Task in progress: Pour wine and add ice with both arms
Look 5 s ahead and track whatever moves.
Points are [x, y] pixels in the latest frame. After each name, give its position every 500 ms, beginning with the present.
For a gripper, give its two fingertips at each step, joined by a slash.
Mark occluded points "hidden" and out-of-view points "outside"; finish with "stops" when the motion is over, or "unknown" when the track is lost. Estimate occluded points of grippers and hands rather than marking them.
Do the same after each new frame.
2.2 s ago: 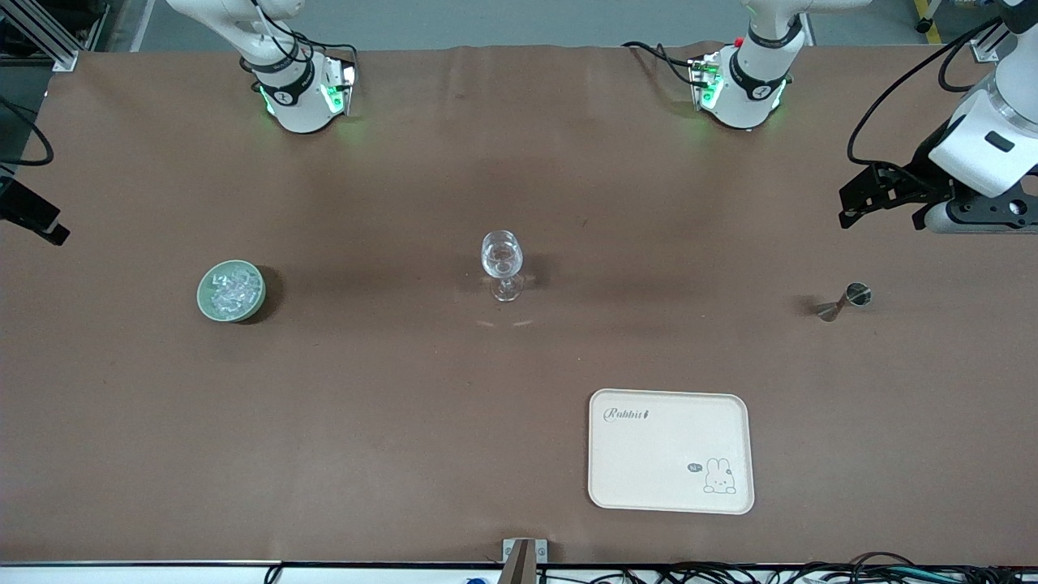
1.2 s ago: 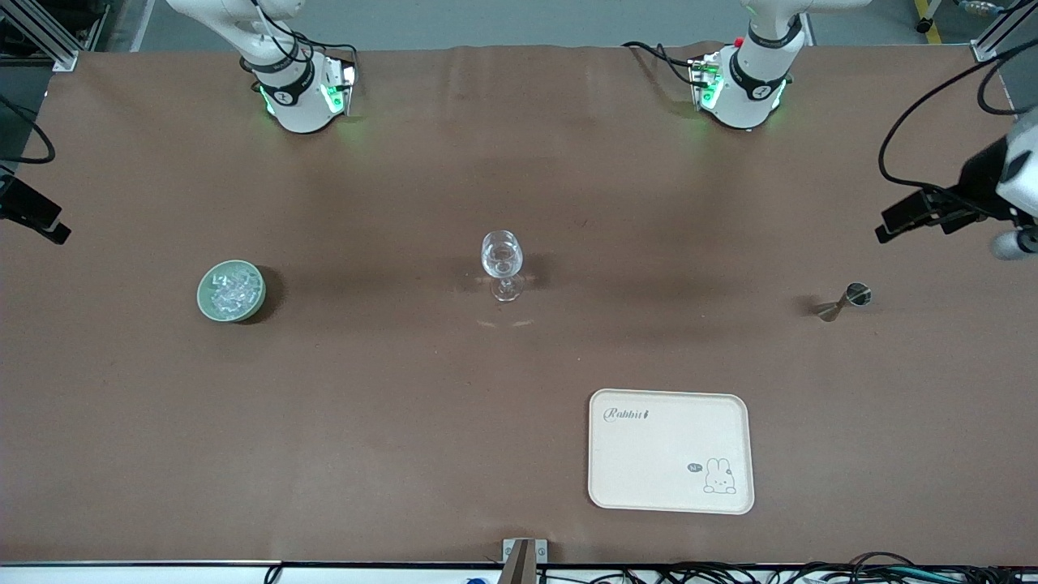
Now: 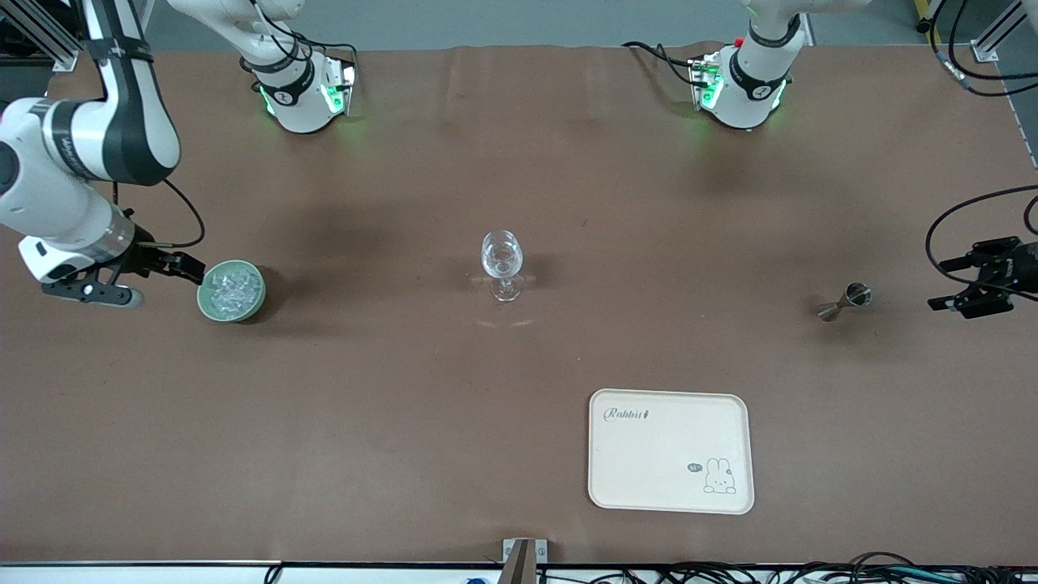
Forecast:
robot's left gripper: [931, 305]/[940, 269] [893, 326]/[894, 285] [872, 330]/[870, 290] [847, 326]/[841, 286] [844, 324]/[835, 284] [844, 322]/[833, 284] [839, 320]/[830, 288] [832, 313]/[827, 294] [834, 313]/[828, 295] [835, 310]/[833, 301] [840, 323]/[838, 313]
robot's right gripper: [148, 273]/[197, 280] [171, 276]/[217, 281] [185, 283]/[224, 285] [196, 281]/[230, 283] [200, 281]/[230, 282] [204, 282]/[232, 283] [206, 280]/[232, 281] [213, 280]/[225, 280] [202, 278]/[215, 279] [183, 279]/[197, 280] [136, 265]/[151, 266]

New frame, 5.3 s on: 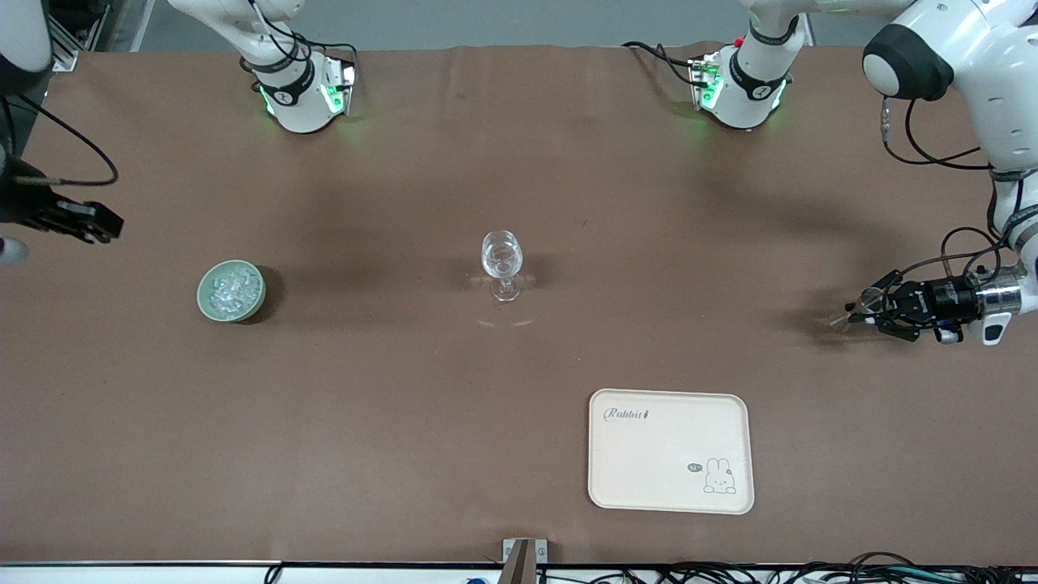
metal jigger: [858, 307] [842, 299] [809, 289] [741, 279] [659, 269] [603, 261] [569, 260] [539, 260] [525, 260] [521, 261] [531, 268]
robot's left gripper: [848, 319]/[846, 309] [855, 310]/[852, 301] [809, 297]/[807, 288] [723, 292]/[723, 282] [645, 282]/[646, 271] [596, 275]/[597, 264] [565, 277]/[567, 267] [541, 278]/[543, 268] [533, 286]/[536, 276] [521, 275]/[524, 266] [525, 277]/[528, 268]
robot's right gripper: [98, 239]/[114, 240] [41, 201]/[60, 203] [44, 204]/[63, 205] [47, 204]/[66, 206] stops

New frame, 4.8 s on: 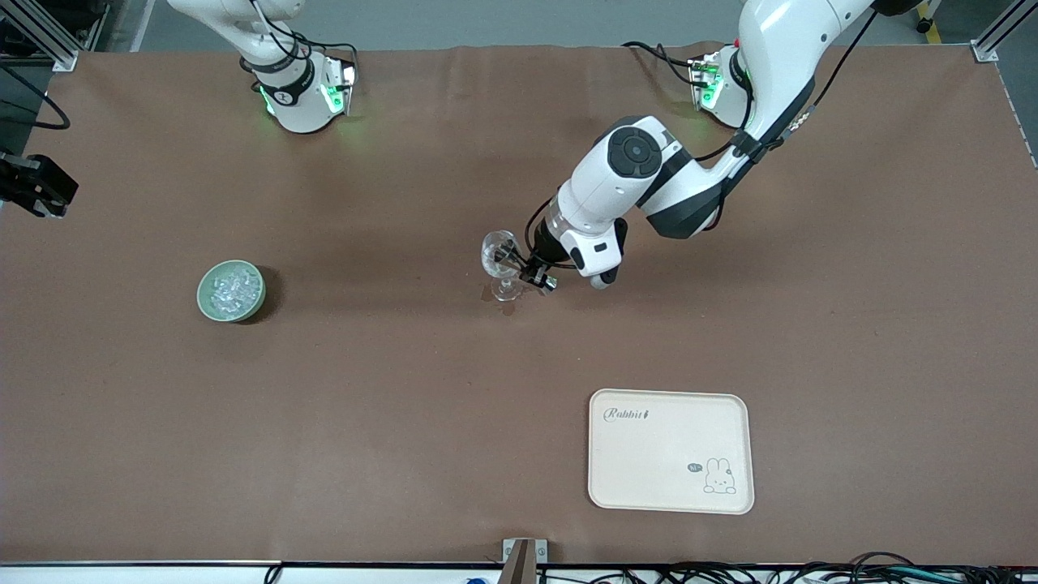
metal jigger: [519, 261] [549, 277] [578, 293] [608, 310] [645, 356] [671, 392] [673, 408] [674, 423] [672, 431] stops
clear ice cube: hidden hidden hidden [258, 193] hidden hidden hidden [503, 260] stops
robot's left gripper: [523, 276]/[526, 267] [527, 274]/[529, 265] [543, 283]/[545, 273] [607, 323]/[608, 313] [645, 372]/[644, 361] [670, 404]/[669, 393] [673, 421]/[669, 410] [671, 434]/[666, 424] [667, 441]/[662, 429] [687, 458]/[669, 414] [720, 433]/[707, 388]
robot's right gripper: [49, 211]/[68, 212] [53, 211]/[72, 212] [110, 209]/[129, 210] [250, 193]/[267, 196] [407, 225]/[422, 228] [468, 245]/[481, 249] [487, 243]/[500, 246] [490, 244]/[503, 247] [483, 243]/[510, 249] [459, 247]/[502, 259] [321, 228]/[377, 248]

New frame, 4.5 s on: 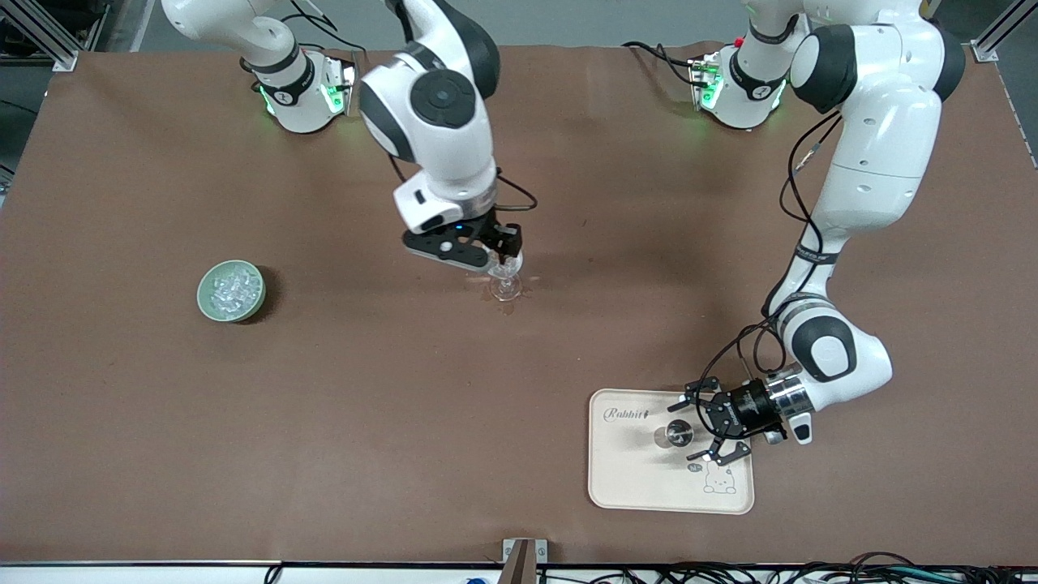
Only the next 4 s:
robot's left gripper: [689, 457]/[671, 413] [721, 432]/[709, 387] [774, 390]/[780, 350] [835, 373]/[860, 337] [852, 378]/[882, 346] [901, 316]/[963, 318] [896, 235]/[965, 244] [869, 232]/[938, 238] [862, 239]/[929, 241]
robot's right gripper: [454, 247]/[499, 259] [313, 226]/[370, 246] [123, 196]/[189, 214] [23, 194]/[90, 209] [27, 204]/[94, 218] [28, 214]/[95, 227] [19, 215]/[90, 223] stops

